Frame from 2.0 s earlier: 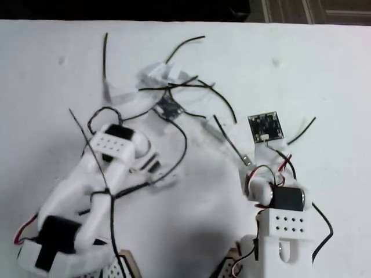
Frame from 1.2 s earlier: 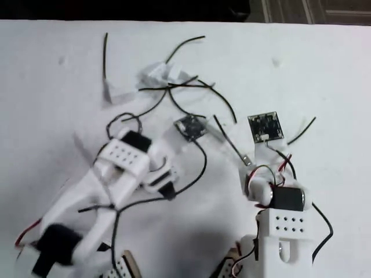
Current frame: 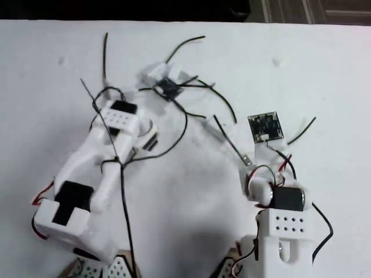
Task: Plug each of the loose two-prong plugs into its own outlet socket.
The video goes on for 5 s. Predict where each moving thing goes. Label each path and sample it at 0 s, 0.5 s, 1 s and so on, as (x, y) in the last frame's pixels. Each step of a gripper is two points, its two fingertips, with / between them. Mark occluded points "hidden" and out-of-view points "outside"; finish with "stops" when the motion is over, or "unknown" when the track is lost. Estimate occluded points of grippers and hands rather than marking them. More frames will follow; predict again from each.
left gripper: (145, 143)/(154, 150) (156, 157)/(166, 165) (154, 162)/(165, 173) (143, 157)/(159, 174) (147, 158)/(165, 178) (150, 156)/(167, 174) (151, 151)/(167, 167) (152, 146)/(169, 162) (144, 147)/(164, 165) (104, 172)/(120, 181) (99, 187)/(112, 193)

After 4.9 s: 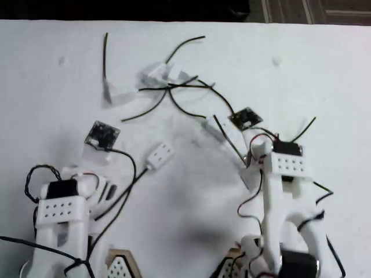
white two-prong plug with black wire: (252, 175) (252, 175) (240, 173) (213, 174) (204, 183) (205, 188) (205, 188) (205, 188) (205, 188) (201, 188) (192, 185)
left gripper: (100, 187)/(113, 193) (99, 187)/(110, 193) (99, 187)/(110, 193) (99, 187)/(107, 192) (99, 187)/(106, 191) (97, 187)/(105, 191) (94, 187)/(102, 191) (94, 187)/(102, 191) (94, 187)/(102, 191) (94, 187)/(102, 191) (85, 169)/(96, 171)
right gripper: (246, 182)/(260, 172) (247, 179)/(257, 172) (235, 175)/(245, 168) (208, 178)/(218, 170) (199, 188)/(210, 179) (199, 191)/(211, 182) (197, 187)/(210, 179) (192, 180)/(203, 172) (189, 179)/(199, 173) (186, 179)/(195, 173) (184, 187)/(195, 178)

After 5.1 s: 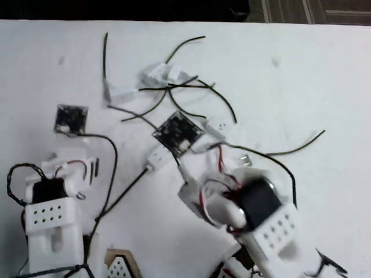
white two-prong plug with black wire: (190, 184) (167, 168) (160, 167) (159, 163) (159, 159) (159, 154) (164, 149) (165, 149) (164, 152) stops
left gripper: (83, 164)/(94, 166) (100, 146)/(116, 148) (117, 146)/(142, 154) (111, 146)/(140, 155) (94, 145)/(124, 148) (77, 143)/(108, 141) (70, 141)/(101, 136) (70, 141)/(101, 136) (70, 141)/(101, 136) (70, 141)/(101, 137) (82, 145)/(111, 145)
right gripper: (184, 189)/(195, 180) (162, 170)/(173, 162) (154, 166)/(166, 159) (153, 164)/(164, 156) (153, 159)/(164, 151) (153, 155)/(164, 147) (158, 148)/(169, 141) (159, 147)/(170, 141) (160, 152)/(170, 145) (160, 157)/(171, 149) (171, 164)/(183, 155)

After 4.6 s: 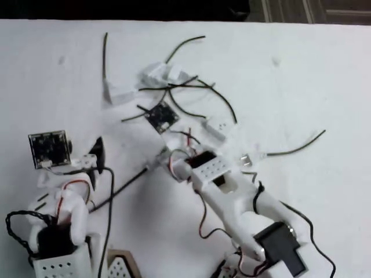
white socket with black wire: (160, 158) (160, 158) (160, 158) (159, 159) (159, 159) (159, 154) (158, 132) (155, 115) (152, 101) stops
white two-prong plug with black wire: (163, 154) (163, 154) (163, 154) (163, 154) (163, 154) (165, 148) (168, 123) (167, 109) (166, 98) stops
left gripper: (70, 141)/(101, 137) (84, 147)/(114, 147) (99, 152)/(127, 156) (114, 157)/(139, 167) (130, 161)/(148, 177) (142, 154)/(157, 168) (146, 138)/(157, 147) (142, 117)/(153, 125) (136, 94)/(148, 103) (153, 97)/(168, 107) (138, 119)/(156, 128)
right gripper: (161, 158)/(171, 150) (173, 165)/(185, 156) (186, 173)/(200, 163) (198, 171)/(214, 162) (209, 162)/(226, 157) (212, 159)/(229, 155) (212, 159)/(229, 155) (212, 159)/(229, 155) (213, 159)/(230, 155) (230, 150)/(247, 147) (222, 143)/(238, 137)

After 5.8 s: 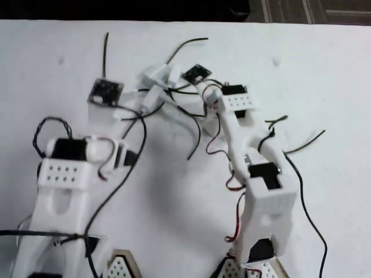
white socket with curved black wire: (218, 129) (218, 126) (228, 117) (237, 123) (197, 165) (179, 169) (187, 165) (199, 161) (209, 158) stops
left gripper: (116, 154)/(136, 161) (100, 175)/(119, 180) (88, 188)/(105, 188) (85, 187)/(102, 186) (84, 186)/(102, 185) (84, 186)/(102, 185) (84, 178)/(111, 181) (83, 167)/(122, 176) (94, 155)/(140, 175) (138, 133)/(150, 167) (153, 140)/(165, 163)
right gripper: (209, 131)/(224, 119) (210, 129)/(222, 118) (219, 123)/(231, 112) (227, 130)/(241, 118) (189, 174)/(197, 159) (173, 181)/(182, 165) (193, 174)/(204, 163) (218, 166)/(233, 161) (239, 159)/(257, 160) stops

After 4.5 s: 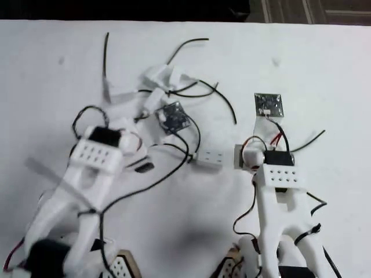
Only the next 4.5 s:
white socket with curved black wire: (209, 158) (209, 158) (209, 158) (207, 158) (199, 162) (182, 171) (175, 177) (173, 180) stops
left gripper: (138, 133)/(150, 167) (153, 140)/(165, 163) (158, 143)/(166, 158) (159, 149)/(164, 159) (152, 157)/(155, 166) (136, 164)/(140, 173) (125, 176)/(132, 187) (122, 174)/(139, 190) (106, 171)/(128, 185) (93, 180)/(108, 185)
right gripper: (239, 160)/(257, 161) (239, 160)/(257, 161) (239, 160)/(257, 161) (239, 160)/(257, 161) (239, 160)/(257, 161) (239, 160)/(257, 161) (239, 161)/(257, 161) (239, 162)/(257, 162) (237, 157)/(254, 160) (234, 149)/(250, 155)

